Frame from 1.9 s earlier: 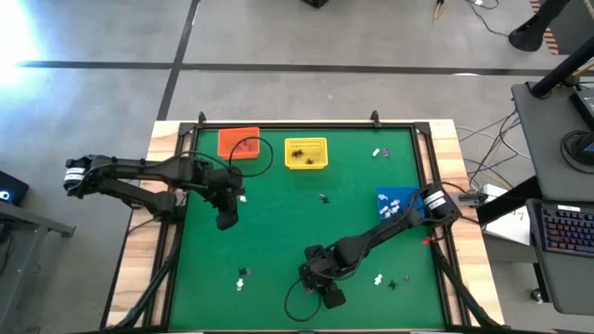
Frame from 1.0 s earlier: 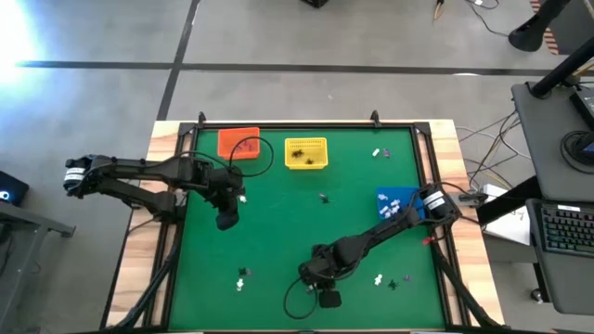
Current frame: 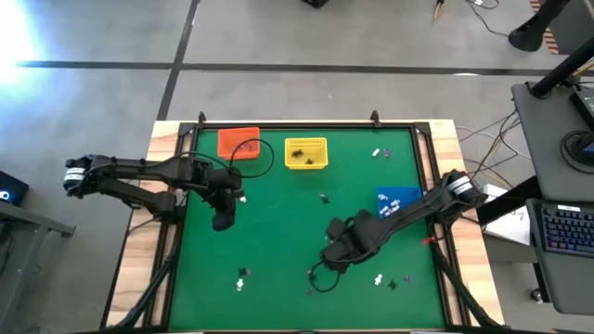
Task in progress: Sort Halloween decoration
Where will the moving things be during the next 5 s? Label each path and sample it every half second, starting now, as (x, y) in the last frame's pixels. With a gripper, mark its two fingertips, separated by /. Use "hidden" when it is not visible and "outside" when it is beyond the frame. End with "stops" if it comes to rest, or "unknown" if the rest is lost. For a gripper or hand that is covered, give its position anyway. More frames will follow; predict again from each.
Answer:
robot's left gripper: (234, 210)/(235, 215) (234, 210)/(235, 215) (234, 210)/(235, 215) (234, 205)/(236, 210) (235, 204)/(237, 208) (237, 205)/(239, 211) (239, 193)/(239, 200) (242, 190)/(241, 198) (240, 197)/(238, 204) (246, 194)/(244, 201) (246, 197)/(245, 198)
robot's right gripper: (348, 239)/(348, 239) (380, 217)/(380, 217) (397, 211)/(397, 211) (400, 208)/(401, 208) (397, 205)/(400, 204) (394, 203)/(398, 202) (391, 203)/(396, 202) (386, 201)/(390, 200) (377, 190)/(381, 189) stops

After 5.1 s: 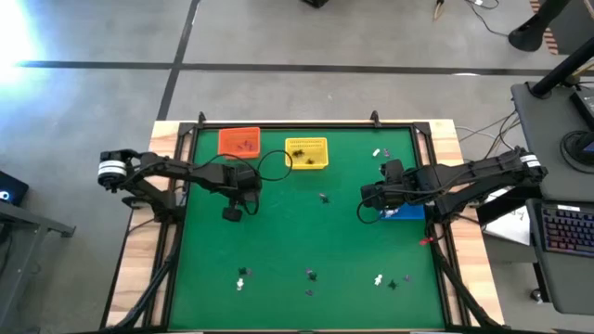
robot's left gripper: (246, 197)/(246, 197) (258, 186)/(258, 186) (291, 165)/(291, 165) (299, 156)/(299, 156) (303, 155)/(303, 155) (303, 156)/(303, 156) (303, 155)/(303, 155) (302, 155)/(302, 155) (302, 154)/(303, 157) (298, 156)/(299, 161) (288, 152)/(289, 158)
robot's right gripper: (376, 188)/(380, 187) (375, 189)/(379, 187) (355, 184)/(359, 182) (332, 158)/(338, 157) (312, 155)/(317, 154) (299, 155)/(304, 153) (302, 156)/(305, 154) (303, 155)/(304, 155) (305, 156)/(305, 156) (316, 161)/(316, 161) (355, 174)/(355, 174)

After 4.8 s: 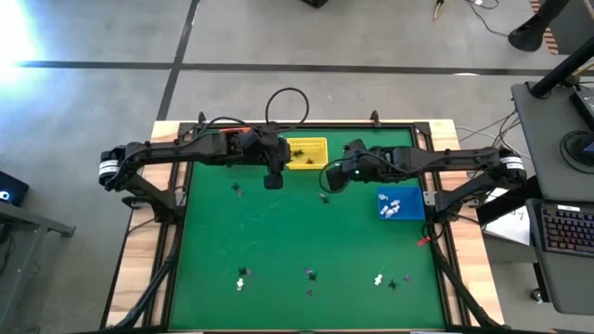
robot's left gripper: (292, 152)/(292, 159) (286, 152)/(286, 158) (285, 152)/(286, 158) (284, 150)/(284, 156) (281, 146)/(282, 153) (276, 146)/(277, 155) (263, 157)/(264, 166) (274, 168)/(274, 176) (293, 174)/(293, 182) (312, 176)/(311, 184) (322, 188)/(321, 195)
robot's right gripper: (338, 168)/(338, 168) (370, 188)/(371, 188) (384, 204)/(384, 204) (391, 206)/(391, 206) (390, 208)/(394, 206) (387, 208)/(394, 206) (373, 199)/(380, 197) (363, 184)/(370, 180) stops

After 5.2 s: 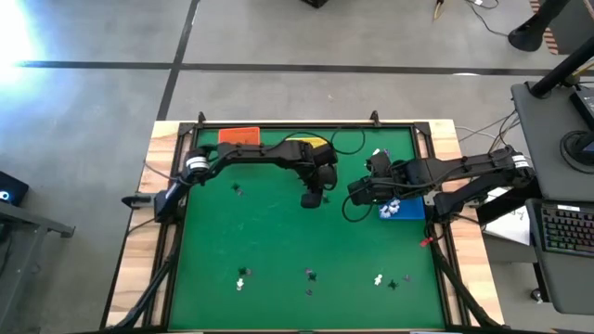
black toy spider: (325, 200) (325, 200) hidden hidden hidden hidden hidden hidden hidden (294, 162) (294, 162)
robot's left gripper: (324, 190)/(323, 197) (330, 194)/(328, 201) (328, 196)/(327, 203) (326, 198)/(326, 204) (326, 199)/(326, 199) (330, 191)/(330, 191) (307, 154)/(307, 154) (301, 155)/(301, 155) (296, 158)/(296, 163) (303, 142)/(304, 148) (291, 141)/(292, 147)
robot's right gripper: (362, 182)/(370, 178) (362, 182)/(370, 178) (361, 182)/(370, 179) (361, 182)/(369, 179) (360, 182)/(369, 179) (360, 182)/(369, 179) (360, 182)/(369, 179) (360, 182)/(369, 179) (360, 182)/(368, 179) (365, 172)/(374, 169) (377, 166)/(386, 164)

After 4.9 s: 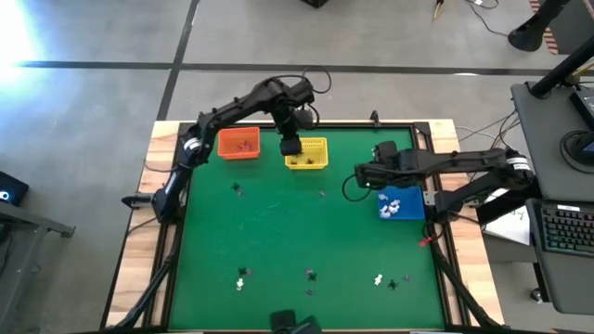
robot's left gripper: (294, 141)/(294, 147) (283, 138)/(284, 144) (270, 124)/(271, 131) (243, 137)/(244, 144) (228, 158)/(230, 165) (227, 166)/(229, 172) stops
robot's right gripper: (375, 166)/(384, 164) (383, 169)/(392, 168) (382, 167)/(391, 165) (383, 159)/(391, 157) (385, 151)/(394, 148) (390, 147)/(398, 144) (386, 142)/(394, 140) (384, 149)/(390, 146) (385, 148)/(388, 148) (387, 147)/(387, 147) (381, 138)/(381, 138)

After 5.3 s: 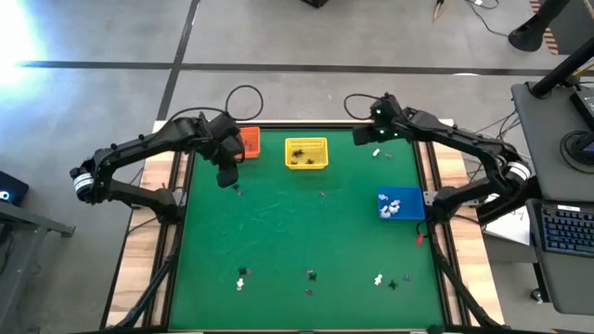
small purple decoration: hidden hidden (305, 139) (283, 139) (261, 138) (248, 138) hidden (248, 145) stops
robot's left gripper: (237, 162)/(238, 169) (243, 163)/(244, 169) (246, 159)/(247, 165) (242, 154)/(243, 158) (241, 146)/(242, 150) (238, 146)/(239, 150) (239, 146)/(239, 150) (239, 146)/(240, 149) (239, 146)/(240, 149) (237, 149)/(238, 153) (240, 155)/(240, 159)
robot's right gripper: (364, 134)/(364, 134) (330, 134)/(331, 134) (306, 135)/(306, 135) (277, 132)/(277, 132) (256, 129)/(256, 129) (246, 137)/(246, 137) (252, 136)/(252, 136) (253, 138)/(254, 138) (252, 143)/(254, 143) (288, 168)/(290, 166) (311, 192)/(313, 189)

